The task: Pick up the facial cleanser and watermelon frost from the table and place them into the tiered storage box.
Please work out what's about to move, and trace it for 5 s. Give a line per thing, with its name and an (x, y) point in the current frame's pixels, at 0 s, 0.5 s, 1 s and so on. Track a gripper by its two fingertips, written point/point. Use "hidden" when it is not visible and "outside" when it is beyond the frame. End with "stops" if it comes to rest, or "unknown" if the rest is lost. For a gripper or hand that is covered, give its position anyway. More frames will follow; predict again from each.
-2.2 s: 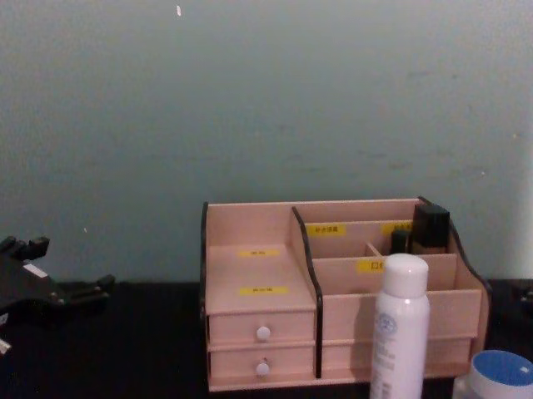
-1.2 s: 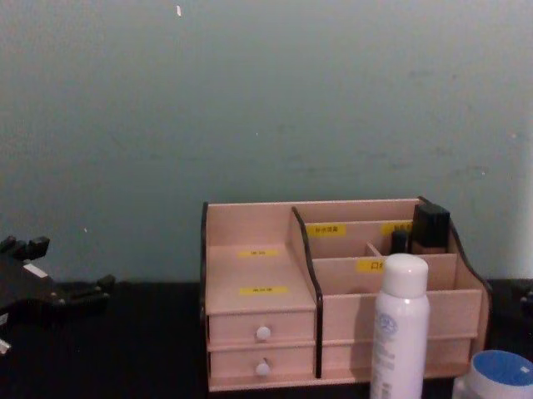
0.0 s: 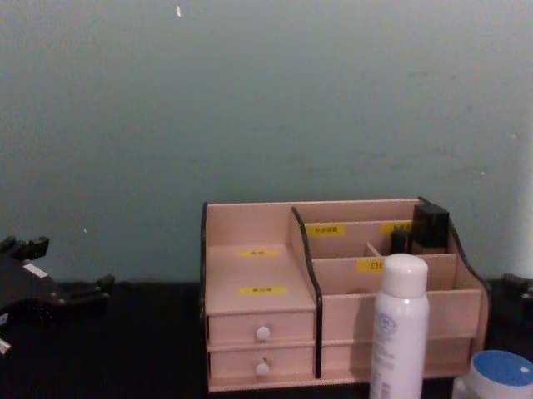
white spray bottle: (400, 345) (400, 345) (400, 345) (400, 345) (400, 345) (400, 345) (400, 345) (400, 345) (400, 345) (403, 340) (415, 304)
robot's right gripper: (509, 283)/outside (447, 317)/(495, 269) (412, 332)/(460, 290) (398, 338)/(446, 302) (381, 335)/(430, 303) (372, 337)/(421, 307) (367, 340)/(417, 311) (368, 339)/(417, 311) (376, 333)/(407, 315) (376, 332)/(406, 315) (393, 295)/(420, 281)

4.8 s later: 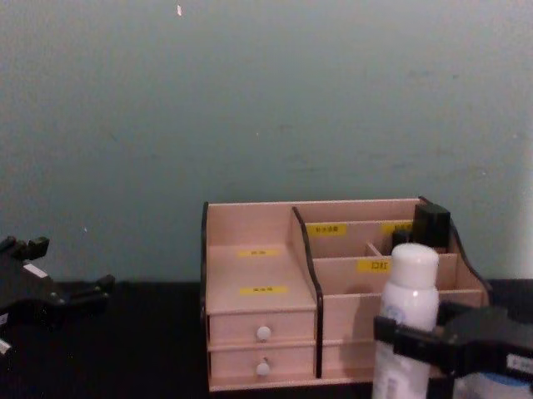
white spray bottle: (406, 335) (419, 255) (406, 194) (382, 173) (370, 170) (362, 184) (354, 201) (350, 213) (350, 218) (349, 226) (347, 232)
robot's right gripper: (382, 326)/(410, 309) (402, 233)/(428, 227) (384, 183)/(412, 180) (362, 160)/(391, 156) (349, 162)/(378, 158) (343, 175)/(372, 171) (335, 191)/(363, 186) (331, 210)/(359, 204) (332, 212)/(360, 206) (326, 213)/(366, 205) (323, 214)/(370, 204)

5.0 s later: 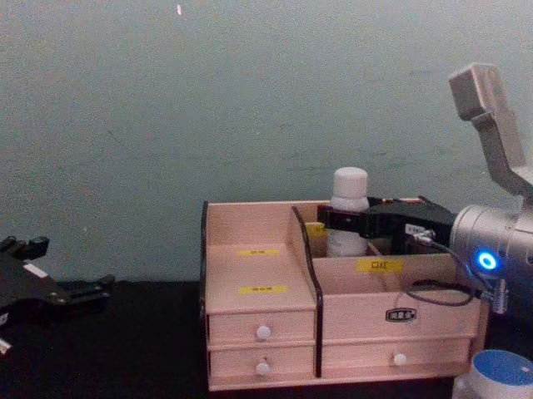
robot's right gripper: (323, 214)/(370, 204) (337, 193)/(385, 182) (437, 215)/(484, 196) (497, 293)/outside (499, 359)/outside (491, 379)/outside (486, 386)/(531, 356) (485, 390)/(531, 361) (485, 392)/(531, 363) (486, 393)/(531, 364) (490, 388)/(524, 367)

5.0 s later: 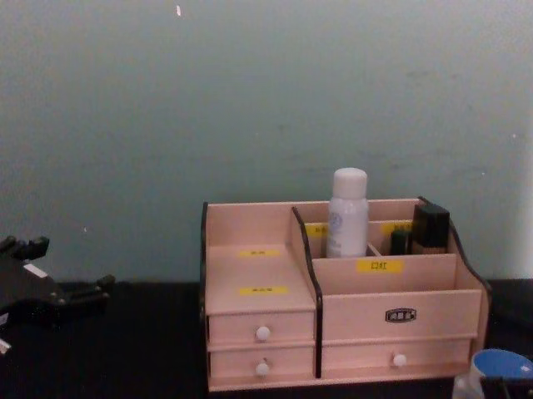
frosted jar with blue lid: (498, 397) (498, 397) (484, 387) (434, 346) (370, 292) (322, 266) (284, 247) (265, 245) (260, 245) (257, 249) (257, 249)
robot's right gripper: (490, 388)/(524, 367) (490, 387)/(524, 367) (477, 377)/(506, 353) (426, 337)/(452, 312) (363, 282)/(389, 260) (311, 245)/(338, 224) (273, 235)/(301, 215) (253, 234)/(282, 215) (248, 234)/(278, 218) (245, 239)/(275, 225) (245, 240)/(275, 225)

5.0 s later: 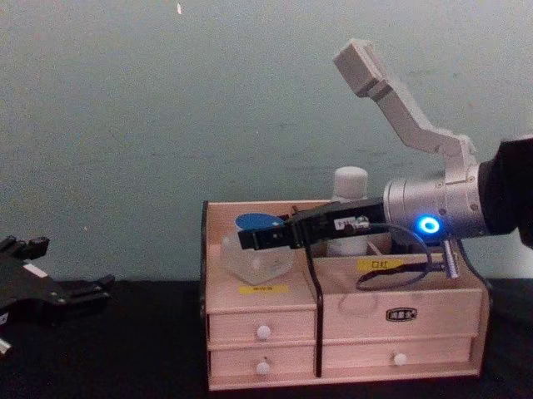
robot's right gripper: (245, 240)/(275, 225) (242, 241)/(278, 224) (240, 243)/(281, 223) (261, 206)/(303, 186) (387, 222)/(422, 198) (524, 221)/outside outside outside stops

